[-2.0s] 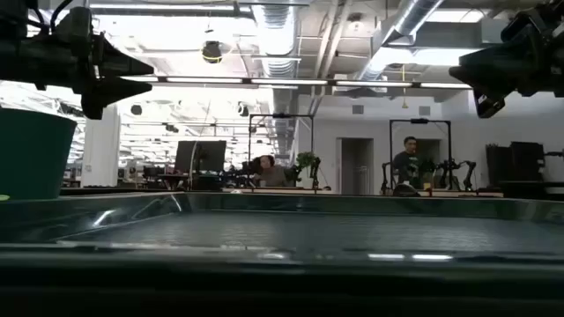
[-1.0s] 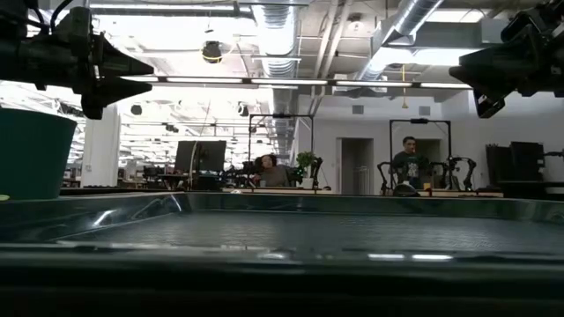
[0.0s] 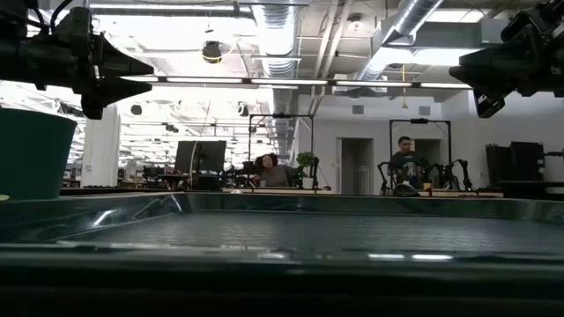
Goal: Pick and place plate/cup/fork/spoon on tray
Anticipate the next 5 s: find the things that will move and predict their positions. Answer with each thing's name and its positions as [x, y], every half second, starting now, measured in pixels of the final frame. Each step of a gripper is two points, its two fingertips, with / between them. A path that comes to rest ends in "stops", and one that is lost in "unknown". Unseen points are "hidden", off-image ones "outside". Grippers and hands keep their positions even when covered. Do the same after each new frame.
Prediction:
robot's left gripper: [152, 86]/[153, 72] [151, 84]/[153, 68] [151, 86]/[153, 68] [150, 88]/[153, 71] [155, 46]/[156, 24] [152, 57]/[160, 46] [117, 79]/[120, 70] [71, 126]/[70, 123] [68, 125]/[61, 120] [56, 120]/[44, 113] [42, 145]/[33, 142]
robot's right gripper: [459, 62]/[450, 74] [459, 59]/[450, 71] [460, 42]/[450, 57] [457, 45]/[449, 60] [449, 42]/[442, 60] [453, 20]/[444, 48] [451, 40]/[443, 67] [451, 42]/[443, 69] stops

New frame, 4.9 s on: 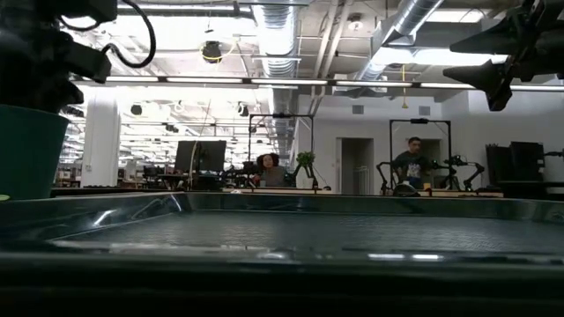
teal plastic cup: [19, 161] [30, 163] [151, 96] [231, 97] [259, 117] [245, 139] [225, 161] stops
robot's left gripper: [44, 144]/[31, 140] [51, 138]/[51, 138] [154, 64]/[154, 64] [249, 86]/[249, 86] [256, 106]/[256, 106] [244, 118]/[244, 118] [224, 144]/[224, 144] [222, 145]/[223, 144] [233, 135]/[239, 131] [241, 62]/[248, 55] outside
robot's right gripper: [451, 45]/[443, 71] [450, 53]/[444, 78] [450, 54]/[444, 79] [450, 55]/[444, 79] [450, 58]/[444, 82] [451, 61]/[445, 85] [451, 61]/[445, 85] [452, 70]/[446, 92] [454, 68]/[448, 93] [424, 47]/[425, 71] [330, 100]/[345, 112]

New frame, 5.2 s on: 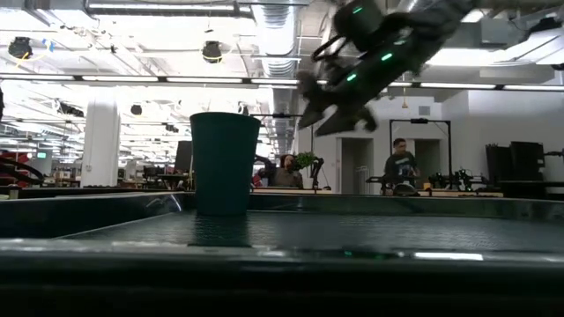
fork with wooden handle: hidden hidden hidden hidden hidden hidden hidden hidden [412, 124] [502, 118] [510, 172]
robot's right gripper: [294, 128]/[312, 136] [266, 177]/[287, 182] [261, 180]/[282, 188] [260, 176]/[281, 186] [266, 193]/[288, 200] [287, 210]/[304, 212] [297, 216]/[303, 216] [311, 183]/[316, 183] [393, 118]/[398, 118] [556, 141]/outside [519, 157]/[531, 159]

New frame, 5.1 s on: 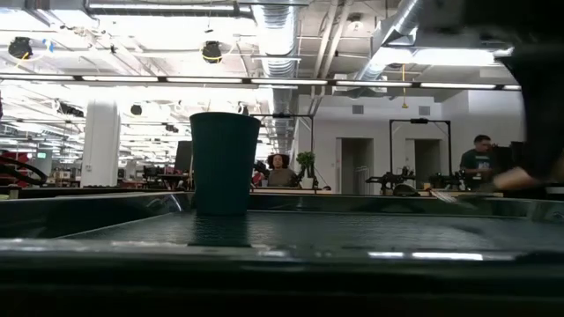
fork with wooden handle: [511, 182] [511, 201] [513, 209] [517, 218] [520, 225] stops
robot's left gripper: outside outside outside outside outside [198, 98]/[213, 94] [207, 172]/[222, 168] [213, 195]/[228, 194] [215, 202]/[219, 202] [218, 191]/[218, 191] [221, 171]/[221, 171]
robot's right gripper: [543, 177]/[557, 178] [537, 195]/[552, 196] [537, 211]/[553, 212] [547, 224]/outside [491, 172]/[554, 179] [460, 64]/[505, 78] [441, 63]/[480, 75] [445, 64]/[481, 74] [444, 64]/[478, 74] [434, 60]/[466, 71] [401, 3]/[425, 18]

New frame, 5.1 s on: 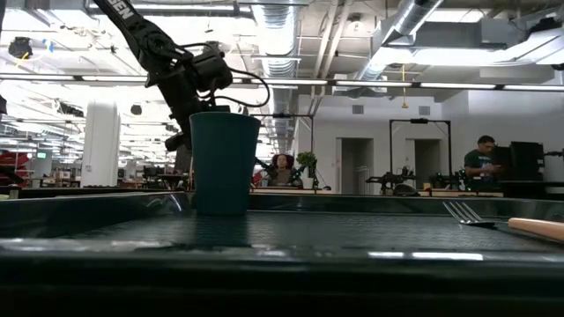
fork with wooden handle: hidden hidden hidden hidden hidden hidden hidden [227, 63] [217, 54] [216, 58] [216, 62]
robot's left gripper: [220, 171]/[220, 171] [213, 176]/[222, 175] [213, 186]/[228, 188] [211, 210]/[220, 210] [224, 203]/[224, 203] [234, 188]/[234, 188] [254, 117]/[254, 117] [251, 51]/[251, 51] [245, 43]/[245, 43] [243, 46]/[243, 46] [244, 56]/[244, 56]
robot's right gripper: outside/[421, 9] outside/[398, 12] outside/[397, 11] outside/[400, 4] outside outside outside outside [259, 7]/[277, 36] [257, 16]/[276, 43] [248, 29]/[267, 55]

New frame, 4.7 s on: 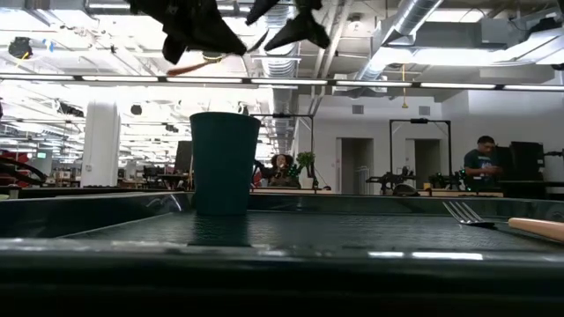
fork with wooden handle: [216, 60] [216, 64] [216, 63] [267, 66] [331, 70] [481, 28] [513, 88] [515, 173] [513, 187] [507, 195] [500, 197]
robot's left gripper: [244, 51]/[244, 51] [244, 56]/[244, 56] [245, 55]/[245, 55] [246, 54]/[246, 53] [239, 16]/outside [233, 3]/outside [233, 8]/outside [230, 14]/outside [229, 18]/outside stops
robot's right gripper: [246, 23]/[265, 51] [251, 30]/[270, 55] [257, 38]/[265, 48] [263, 46]/[263, 46] [343, 49]/[343, 49] [526, 8]/[525, 8] [539, 96]/[539, 96] [552, 169]/[552, 169] [504, 182]/[504, 182] [515, 206]/[512, 209] [509, 209]/[503, 213]

